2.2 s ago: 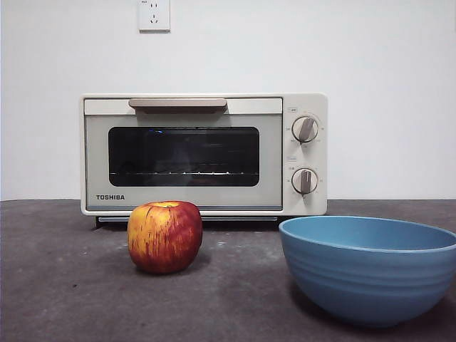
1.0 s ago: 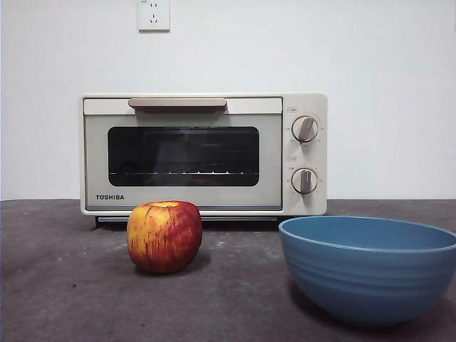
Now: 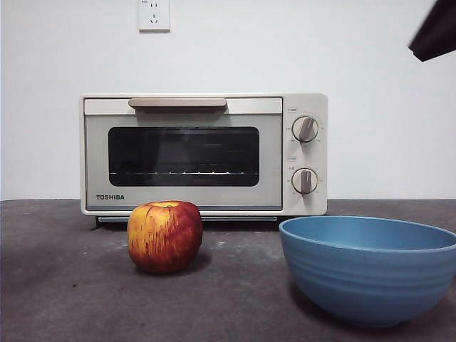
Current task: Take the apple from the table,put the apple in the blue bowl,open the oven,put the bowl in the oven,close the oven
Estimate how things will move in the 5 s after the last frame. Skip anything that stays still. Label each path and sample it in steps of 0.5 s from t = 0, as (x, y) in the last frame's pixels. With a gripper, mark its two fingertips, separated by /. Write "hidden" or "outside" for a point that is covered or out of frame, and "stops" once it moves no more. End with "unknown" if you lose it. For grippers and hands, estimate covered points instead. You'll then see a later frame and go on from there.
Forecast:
red and yellow apple: (165, 237) (165, 237) (165, 237) (165, 237) (167, 237) (171, 237) (229, 137) (335, 178) (367, 256) stops
right gripper: (410, 48)/(420, 59) (353, 34)/(404, 91) (249, 66)/(308, 113) (133, 160)/(206, 175) (129, 206)/(201, 207) (134, 241)/(203, 233) (193, 143)/(261, 139) (295, 192)/(371, 169) (320, 260)/(397, 240) (311, 171)/(375, 159) (424, 167)/(448, 147)

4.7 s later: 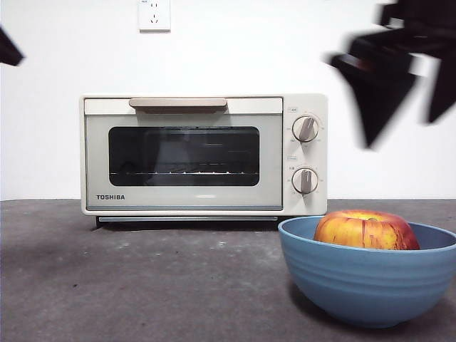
red and yellow apple: (367, 256) (367, 256) (367, 256) (367, 256) (367, 256) (367, 256) (367, 256) (367, 256) (367, 256) (368, 254) (264, 130)
blue bowl: (369, 269) (369, 269) (369, 269) (369, 269) (369, 269) (369, 269) (369, 269) (369, 269) (369, 269) (371, 269) (263, 143)
oven door with glass window: (183, 154) (183, 154) (183, 154) (183, 154) (180, 155) (172, 178) (169, 209) (168, 220) stops
left gripper: (18, 64)/(23, 58) (113, 55)/(117, 50) (143, 81)/(147, 77) (160, 96)/(163, 94) (179, 108)/(183, 105) (156, 163)/(162, 159) (120, 72)/(125, 68) outside outside outside outside
right gripper: (368, 147)/(430, 122) (447, 175)/(455, 157) (437, 173)/(455, 154) (431, 171)/(455, 152) (427, 169)/(455, 150) (441, 171)/(455, 153) (426, 177)/(455, 162) (417, 208)/(455, 196) (417, 248)/(455, 242) (425, 264)/(455, 265) (315, 141)/(328, 146)

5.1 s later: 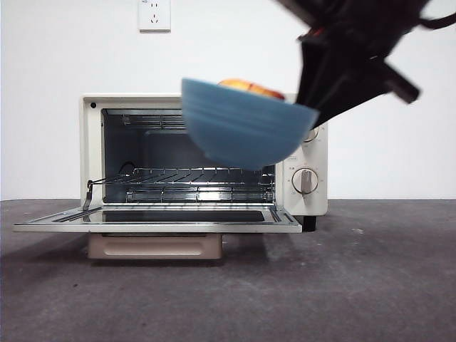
red and yellow apple: (249, 113) (221, 133) (211, 143) (214, 144) (214, 151) (211, 149) (214, 150) (214, 150) (214, 150) (214, 150) (218, 141)
blue bowl: (247, 125) (220, 142) (209, 149) (210, 149) (212, 157) (212, 157) (212, 157) (212, 157) (212, 157) (212, 157) (216, 148)
oven door with glass window: (168, 220) (168, 220) (168, 220) (168, 220) (168, 220) (168, 220) (168, 220) (168, 220) (168, 220) (168, 220) (176, 180)
left gripper: outside outside outside outside outside outside outside outside (26, 190)/(30, 185) (47, 238)/(51, 233) (79, 203)/(82, 198)
right gripper: (299, 123)/(310, 129) (263, 137)/(268, 143) (244, 146)/(248, 152) (244, 147)/(248, 152) (239, 143)/(253, 152) (235, 141)/(257, 150) (243, 84)/(268, 91) (329, 43)/(356, 51) (409, 11)/(428, 19) outside outside

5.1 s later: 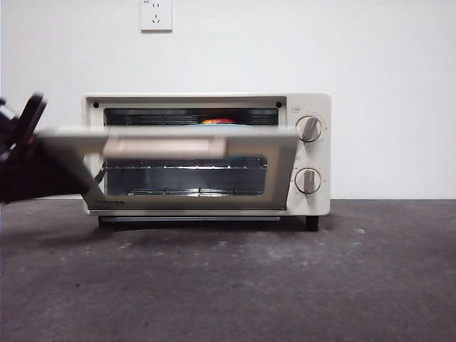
oven door with glass window: (177, 170) (184, 154) stops
left gripper: (87, 192)/(89, 187) (98, 148)/(98, 143) (99, 152)/(101, 147) (83, 114)/(87, 110) (57, 62)/(61, 56) (34, 28)/(40, 21) (29, 20)/(35, 11) (28, 15)/(33, 7) outside outside outside
right gripper: outside outside outside outside (380, 7)/(403, 26) (368, 4)/(377, 12) outside outside outside outside outside

